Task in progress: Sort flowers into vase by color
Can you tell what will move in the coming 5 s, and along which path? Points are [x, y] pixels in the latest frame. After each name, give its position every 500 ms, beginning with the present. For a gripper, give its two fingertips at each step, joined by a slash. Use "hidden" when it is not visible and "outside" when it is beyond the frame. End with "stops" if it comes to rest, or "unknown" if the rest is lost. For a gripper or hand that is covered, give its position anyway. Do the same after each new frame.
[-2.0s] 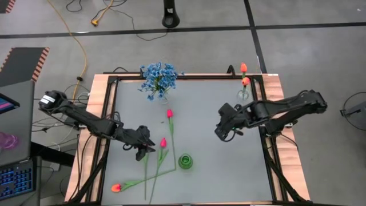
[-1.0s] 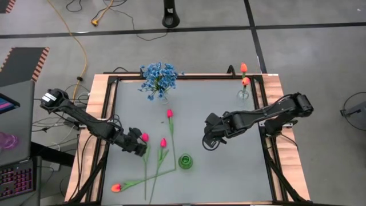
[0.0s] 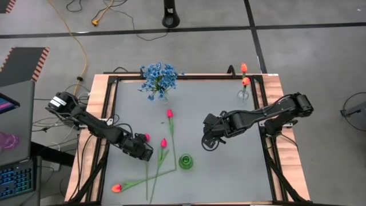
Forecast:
pink tulip: [147, 163] [145, 163] [152, 147] [156, 123] [158, 125] [162, 131] [170, 136] [177, 144] [179, 148] stops
orange tulip: [140, 181] [140, 181] [144, 179] stops
robot's left gripper: [145, 157]/[147, 158] [147, 156]/[147, 156] [153, 145]/[153, 145] [157, 127]/[157, 127] [159, 125]/[159, 125] [163, 133]/[163, 133] [172, 137]/[172, 137] [179, 145]/[179, 145] [179, 145]/[178, 151] [176, 146]/[176, 152] [170, 143]/[170, 148]

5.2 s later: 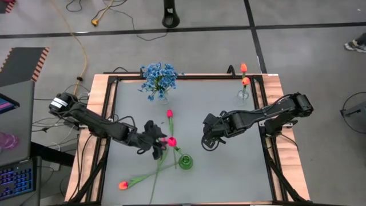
pink tulip: [172, 135] [172, 135] [172, 135] [172, 135] [172, 135] [171, 135] [172, 129] [173, 121] [174, 115] [178, 115] [181, 116]
robot's left gripper: [167, 136]/[168, 141] [166, 128]/[169, 132] [168, 131]/[171, 133] [169, 127]/[173, 129] [169, 126]/[173, 128] [168, 126]/[170, 127] [171, 127]/[171, 127] [172, 122]/[172, 122] [172, 112]/[172, 112] [171, 104]/[171, 104] [181, 113]/[181, 113]

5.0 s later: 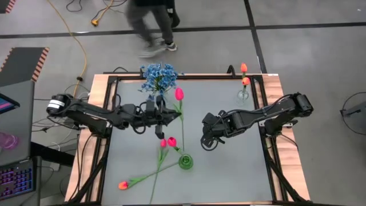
pink tulip: [181, 116] [184, 124] [185, 130] [186, 135] [185, 140] [188, 143] stops
robot's left gripper: [181, 113]/[181, 113] [185, 119]/[185, 119] [184, 128]/[184, 128] [185, 133]/[185, 133] [184, 139]/[184, 139] [184, 134]/[183, 142] [174, 124]/[174, 131] [156, 124]/[157, 130] [151, 146]/[154, 150] [158, 156]/[161, 159] [160, 156]/[163, 159]

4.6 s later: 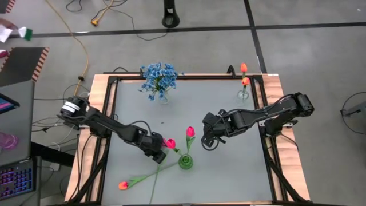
pink tulip: [158, 167] [159, 167] [158, 161] [158, 153] [158, 136] [156, 136] [153, 140] [156, 149] [162, 154] [169, 155] [176, 153]
orange tulip: [145, 177] [146, 177] [146, 175] [147, 171] [154, 162] stops
robot's left gripper: [158, 156]/[161, 159] [160, 156]/[163, 158] [162, 155]/[162, 155] [164, 145]/[164, 145] [161, 125]/[161, 125] [158, 118]/[158, 118] [153, 138]/[153, 138] [159, 152]/[159, 152] [163, 155]/[163, 155] [171, 157]/[171, 157] [176, 152]/[176, 152]

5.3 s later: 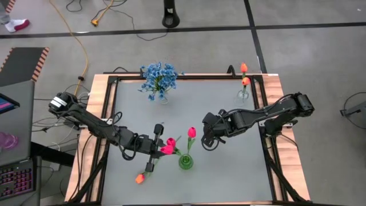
orange tulip: [156, 162] [156, 162] [156, 162] [156, 162] [156, 162] [156, 161] [157, 160] [157, 153] [158, 139] [162, 132] [164, 134]
robot's left gripper: [176, 152]/[176, 153] [174, 147]/[173, 153] [160, 145]/[159, 151] [153, 152]/[153, 157] [156, 160]/[156, 164] [156, 159]/[157, 163] [156, 161]/[156, 161] [158, 154]/[158, 154] [157, 140]/[157, 140] [162, 131]/[162, 131] [165, 137]/[165, 137]
robot's right gripper: [204, 131]/[209, 124] [204, 131]/[209, 124] [204, 131]/[209, 124] [204, 131]/[209, 124] [204, 131]/[209, 124] [204, 131]/[209, 124] [204, 131]/[209, 124] [205, 131]/[209, 124] [207, 125]/[211, 118] [201, 122]/[203, 113] [201, 122]/[202, 113]

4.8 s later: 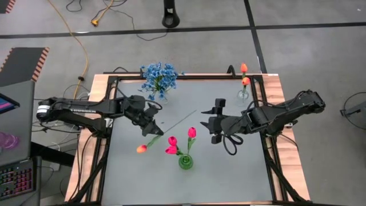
orange tulip: [164, 133] [165, 135] [166, 138] [167, 138] [168, 138] [170, 136] [174, 134] [178, 123] [186, 103] [183, 97] [171, 101]
robot's left gripper: [163, 134]/[163, 134] [169, 138]/[169, 138] [172, 138]/[172, 138] [172, 138]/[172, 138] [173, 137]/[173, 137] [174, 135]/[174, 136] [174, 133]/[172, 135] [175, 126]/[172, 128] [177, 118]/[174, 121] [179, 105]/[177, 110] [179, 102]/[177, 108]
robot's right gripper: [201, 122]/[202, 113] [202, 123]/[202, 113] [200, 131]/[198, 122] [195, 132]/[193, 124] [194, 127]/[194, 127] [194, 130]/[194, 129] [201, 128]/[201, 128] [208, 119]/[208, 118] [216, 107]/[216, 106] [213, 101]/[213, 101] [198, 107]/[198, 106]

